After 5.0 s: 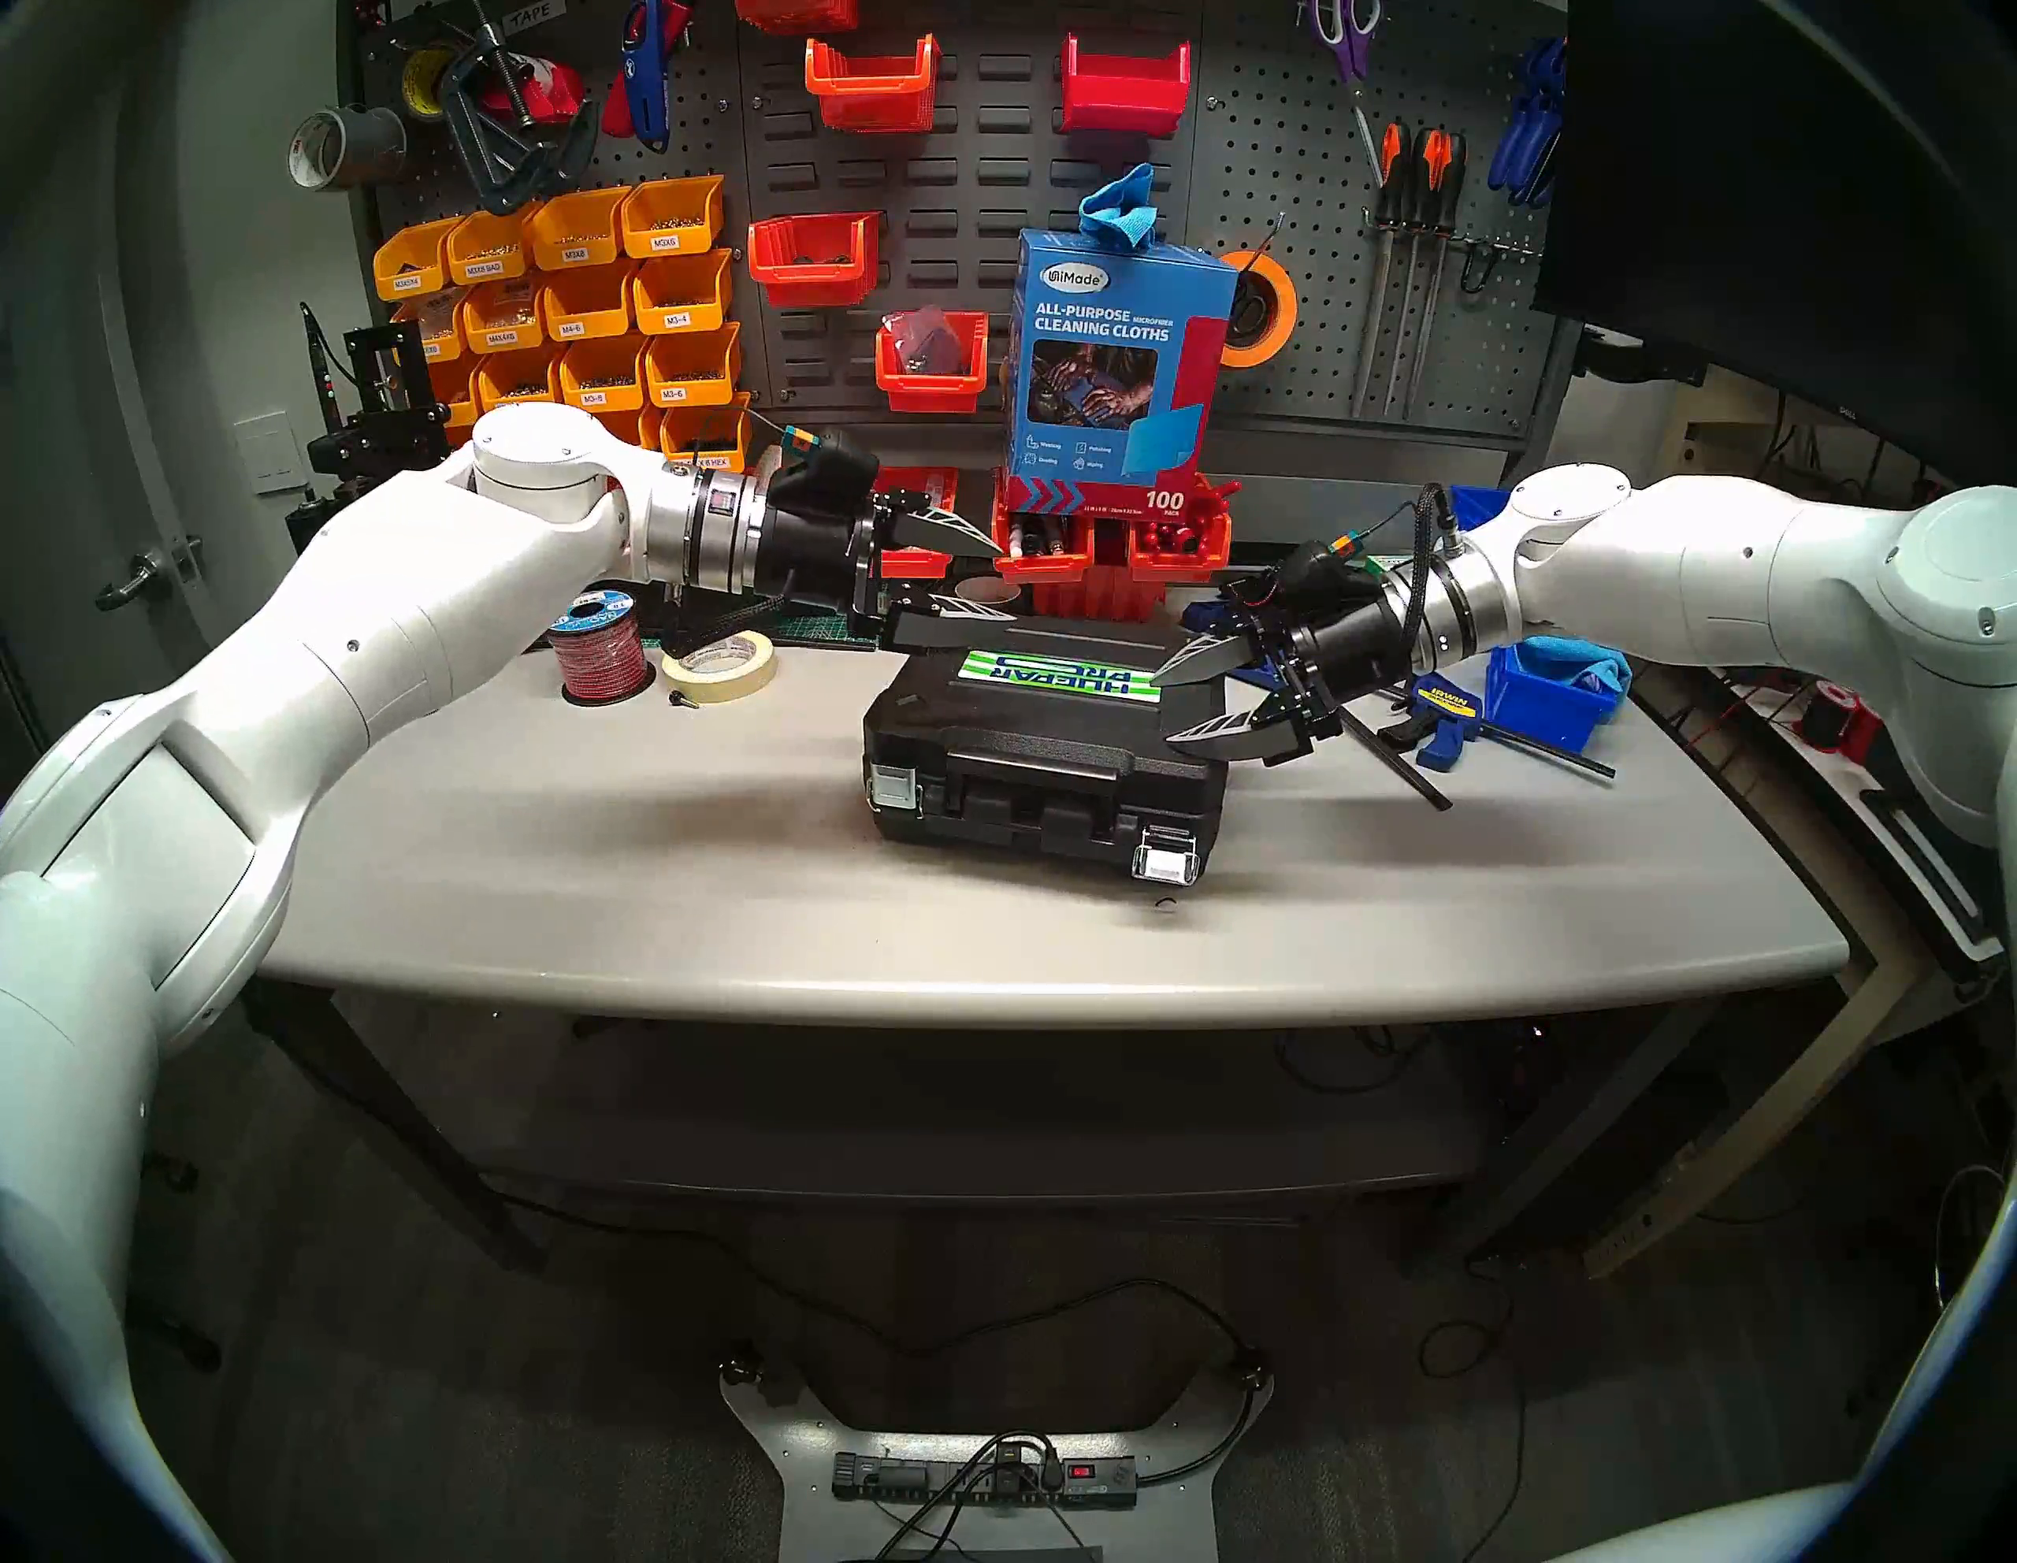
robot's left gripper: (953, 534)/(960, 601) (915, 549)/(912, 621) (881, 581)/(865, 662) (869, 641)/(841, 729) (858, 692)/(826, 782) (868, 708)/(838, 799) (878, 721)/(848, 813) (873, 723)/(844, 816) (871, 734)/(843, 827) (880, 757)/(852, 849) (870, 851)/(869, 854)

